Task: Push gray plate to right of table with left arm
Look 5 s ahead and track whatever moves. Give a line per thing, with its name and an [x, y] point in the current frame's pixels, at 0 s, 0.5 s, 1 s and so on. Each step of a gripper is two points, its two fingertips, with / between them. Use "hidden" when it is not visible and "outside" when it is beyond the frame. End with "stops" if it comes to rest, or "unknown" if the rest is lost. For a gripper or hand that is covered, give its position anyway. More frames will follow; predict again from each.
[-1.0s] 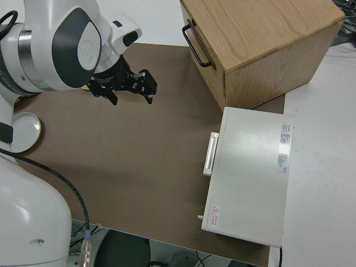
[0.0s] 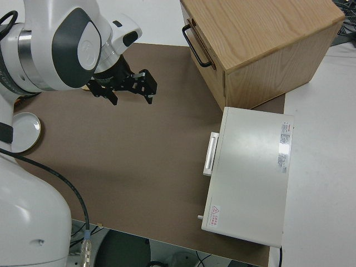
gray plate: [20, 133] [20, 133] [20, 133] [20, 133] [20, 133] [20, 133] [20, 133] [24, 134] [37, 137] [51, 141] [74, 147]
left gripper: outside outside outside outside outside outside outside [9, 137]/[6, 138] [21, 140]/[19, 142] [35, 144]/[33, 146] [57, 150]/[55, 152]

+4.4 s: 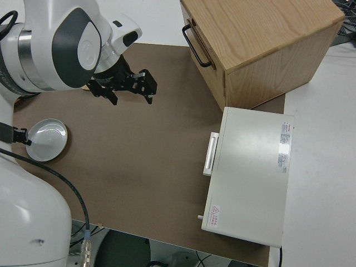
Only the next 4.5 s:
gray plate: [47, 140] [69, 146] [92, 151] [110, 156] [113, 158] [115, 160] stops
left gripper: [31, 142]/[29, 145] [53, 149]/[50, 151] [74, 155]/[72, 157] [91, 159]/[87, 161] [88, 153]/[75, 156] [81, 145]/[61, 149] [21, 113]/[3, 116] outside outside outside

